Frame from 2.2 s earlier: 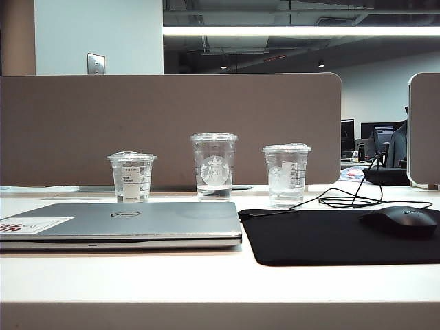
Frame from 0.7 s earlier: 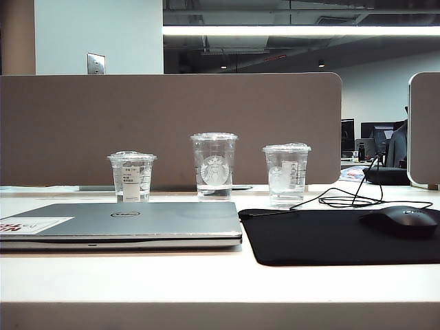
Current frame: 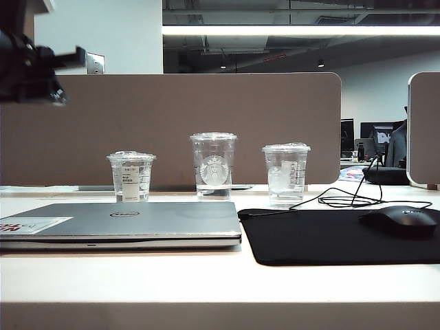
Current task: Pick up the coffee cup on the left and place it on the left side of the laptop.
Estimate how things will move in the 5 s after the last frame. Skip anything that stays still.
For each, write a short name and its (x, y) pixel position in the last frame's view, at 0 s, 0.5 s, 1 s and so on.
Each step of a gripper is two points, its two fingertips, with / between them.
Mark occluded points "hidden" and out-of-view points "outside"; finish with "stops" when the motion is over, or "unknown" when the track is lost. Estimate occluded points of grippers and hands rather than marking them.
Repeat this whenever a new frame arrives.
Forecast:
small clear plastic cup with white label: (131, 177) (131, 177) (131, 177) (131, 177) (131, 177) (132, 177) (133, 177) (133, 176) (132, 162) (130, 135) (105, 116)
robot's left gripper: (65, 96)/(68, 95) (104, 132)/(110, 131) (106, 164)/(151, 158) (114, 176)/(155, 171) (113, 186)/(154, 181) (119, 186)/(158, 182) (120, 185)/(159, 180) (131, 183)/(148, 181) (134, 170)/(146, 169) (131, 141)/(144, 140) (110, 125)/(124, 124)
robot's right gripper: outside outside outside outside outside (400, 4)/(400, 4) (400, 4)/(400, 4) (400, 4)/(400, 4) (400, 4)/(400, 4) (402, 9)/(402, 9) (401, 9)/(401, 9)

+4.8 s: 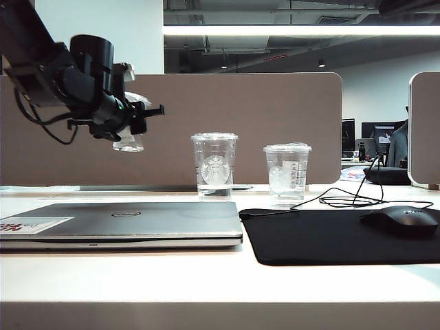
small clear plastic cup with white label: (128, 121) (81, 110) (31, 112) hidden (0, 169) (0, 179) (1, 183) (1, 184) stops
robot's left gripper: (127, 128)/(141, 126) (80, 118)/(96, 116) (31, 118)/(50, 117) outside outside outside/(1, 183) outside/(13, 191) outside/(15, 194) outside/(26, 197) outside/(22, 194) outside/(10, 192)
robot's right gripper: (402, 9)/(402, 9) (397, 6)/(397, 6) (393, 4)/(393, 4) (393, 4)/(393, 4) (391, 4)/(391, 4) (392, 9)/(392, 9) stops

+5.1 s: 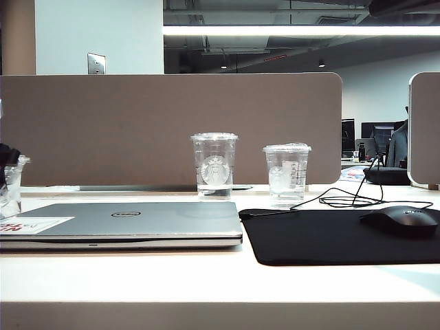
robot's left gripper: outside/(7, 191) outside outside outside outside outside outside stops
robot's right gripper: (392, 9)/(392, 9) (392, 8)/(392, 8) (392, 8)/(392, 8) (392, 8)/(392, 8) (392, 8)/(392, 8) (392, 8)/(392, 8) (392, 8)/(392, 8) (396, 11)/(396, 11) outside outside outside

